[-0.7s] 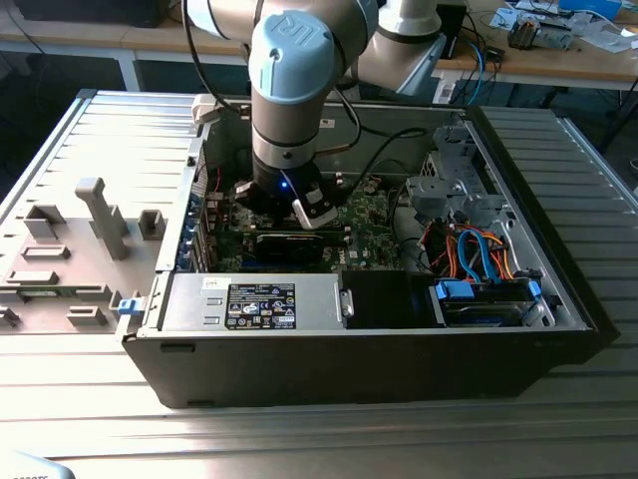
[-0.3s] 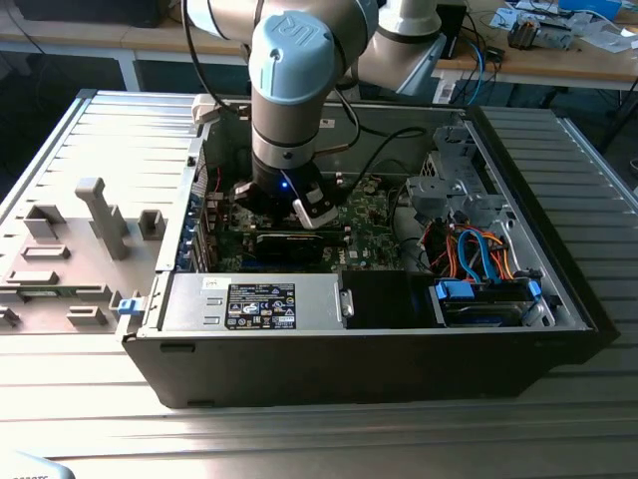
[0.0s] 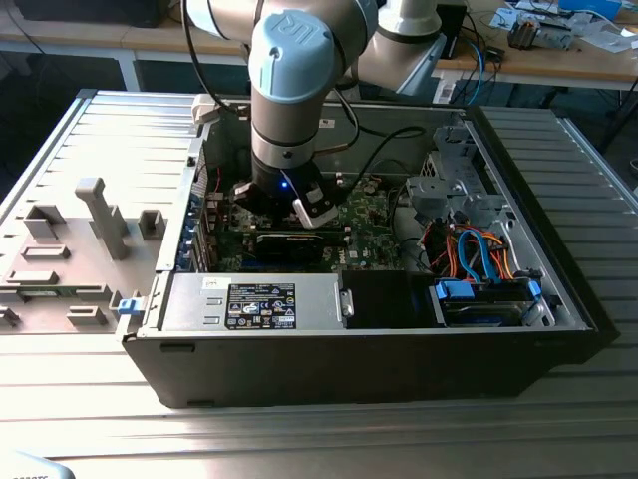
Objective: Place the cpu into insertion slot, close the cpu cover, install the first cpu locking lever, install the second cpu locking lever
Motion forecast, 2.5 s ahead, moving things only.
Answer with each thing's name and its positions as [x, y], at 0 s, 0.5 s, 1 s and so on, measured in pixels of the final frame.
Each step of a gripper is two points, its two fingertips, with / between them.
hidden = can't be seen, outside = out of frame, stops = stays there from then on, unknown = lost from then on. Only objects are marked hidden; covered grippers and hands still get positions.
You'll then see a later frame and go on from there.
gripper: [277, 224]/[277, 224] [277, 220]/[277, 221] [283, 217]/[283, 217] [289, 211]/[289, 211] [295, 206]/[295, 206] [303, 205]/[303, 205]

